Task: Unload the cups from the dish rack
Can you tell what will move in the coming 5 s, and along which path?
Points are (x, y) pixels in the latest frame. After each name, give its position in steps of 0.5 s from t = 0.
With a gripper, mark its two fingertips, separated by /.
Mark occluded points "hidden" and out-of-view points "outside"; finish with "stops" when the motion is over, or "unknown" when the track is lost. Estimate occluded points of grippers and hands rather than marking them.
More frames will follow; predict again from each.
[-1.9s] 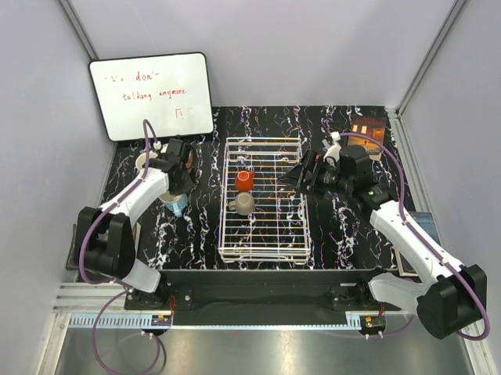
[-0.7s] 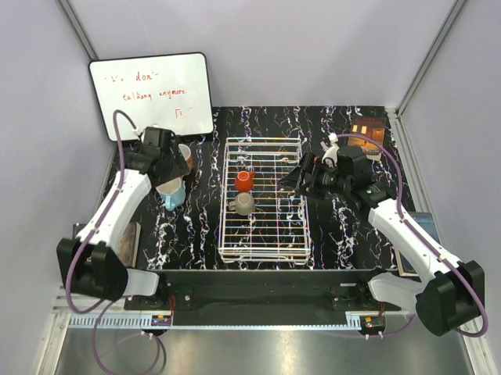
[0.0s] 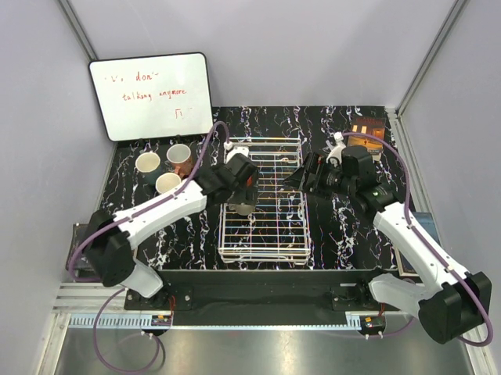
grey-beige cup: (243, 204) (243, 204) (243, 204) (247, 200) (257, 187) (268, 182) (272, 180) (276, 185) (280, 187) (284, 189) (283, 191)
left gripper: (240, 203)/(255, 203) (239, 208)/(256, 210) (238, 209)/(255, 211) (244, 204)/(256, 208) (263, 187)/(260, 195) (277, 179)/(270, 188) (280, 178)/(273, 186) (284, 182)/(277, 190) (289, 184)/(282, 192) (292, 186)/(285, 194) (291, 189)/(284, 196)

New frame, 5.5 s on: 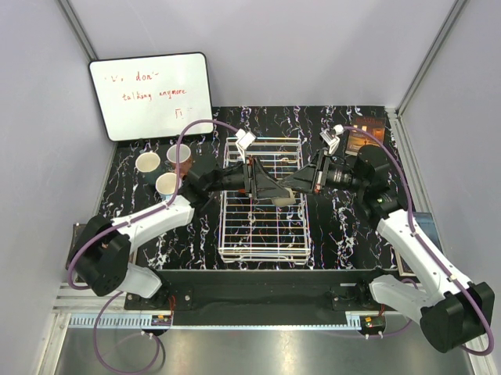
grey-beige cup: (283, 193) (282, 195) (285, 195) (299, 187) (328, 177) (344, 170) (340, 170) stops
left gripper: (290, 192)/(283, 198) (290, 195)/(283, 201) (291, 196)/(286, 202) (280, 191)/(278, 200) (257, 181)/(266, 194) (240, 174)/(255, 193) (233, 174)/(250, 197) (233, 173)/(250, 196) (234, 167)/(249, 191) (241, 155)/(245, 178) (248, 153)/(248, 176)
right gripper: (279, 183)/(287, 188) (280, 185)/(288, 191) (283, 187)/(291, 192) (294, 181)/(302, 185) (319, 169)/(327, 174) (332, 162)/(341, 167) (327, 161)/(337, 165) (323, 158)/(337, 162) (319, 149)/(334, 154) (318, 145)/(330, 154) (312, 157)/(324, 166)

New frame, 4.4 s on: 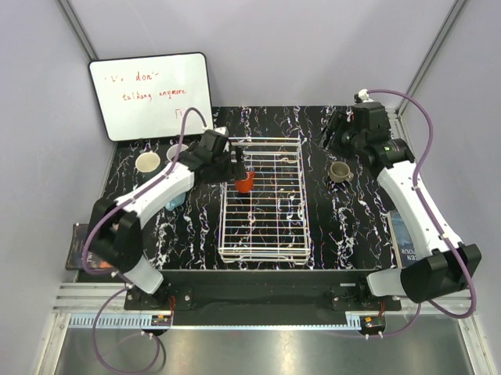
orange cup: (244, 180) (244, 180) (244, 180) (244, 180) (244, 180) (244, 180) (247, 178) (263, 166) (273, 169) (282, 170) (287, 172)
left gripper: (239, 156)/(244, 179) (247, 152)/(247, 177) (252, 154)/(249, 174) (254, 154)/(250, 174) (260, 162)/(253, 181) (259, 169)/(252, 188) (256, 170)/(252, 186) (262, 162)/(266, 169) (271, 167)/(274, 173) (280, 169)/(283, 175) (284, 172)/(288, 178)
right gripper: (319, 141)/(331, 150) (312, 155)/(325, 165) (310, 160)/(323, 169) (310, 163)/(322, 172) (310, 164)/(323, 173) (310, 164)/(323, 173) (310, 166)/(322, 175) (307, 168)/(320, 176) (298, 166)/(309, 176) (286, 167)/(295, 176) (282, 170)/(291, 176)

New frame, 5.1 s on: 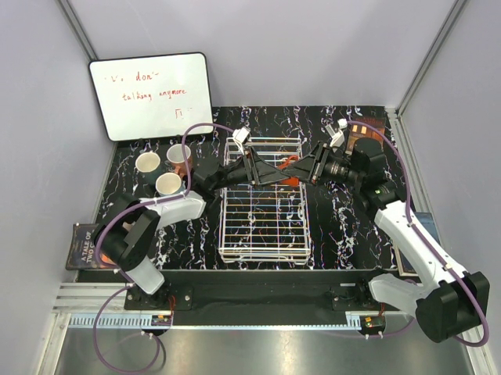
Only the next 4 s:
orange cup: (289, 173) (289, 176) (308, 178) (342, 188) (342, 204) (340, 199) (338, 193) stops
left gripper: (286, 173)/(289, 179) (284, 180)/(288, 186) (277, 181)/(284, 191) (262, 179)/(272, 196) (252, 185)/(262, 207) (248, 185)/(259, 207) (246, 184)/(257, 206) (244, 184)/(254, 206) (239, 183)/(247, 206)
right gripper: (281, 170)/(290, 176) (284, 172)/(291, 177) (302, 174)/(310, 179) (334, 184)/(342, 188) (332, 197)/(341, 201) (328, 192)/(339, 195) (324, 186)/(338, 189) (323, 176)/(339, 181) (329, 155)/(342, 165)

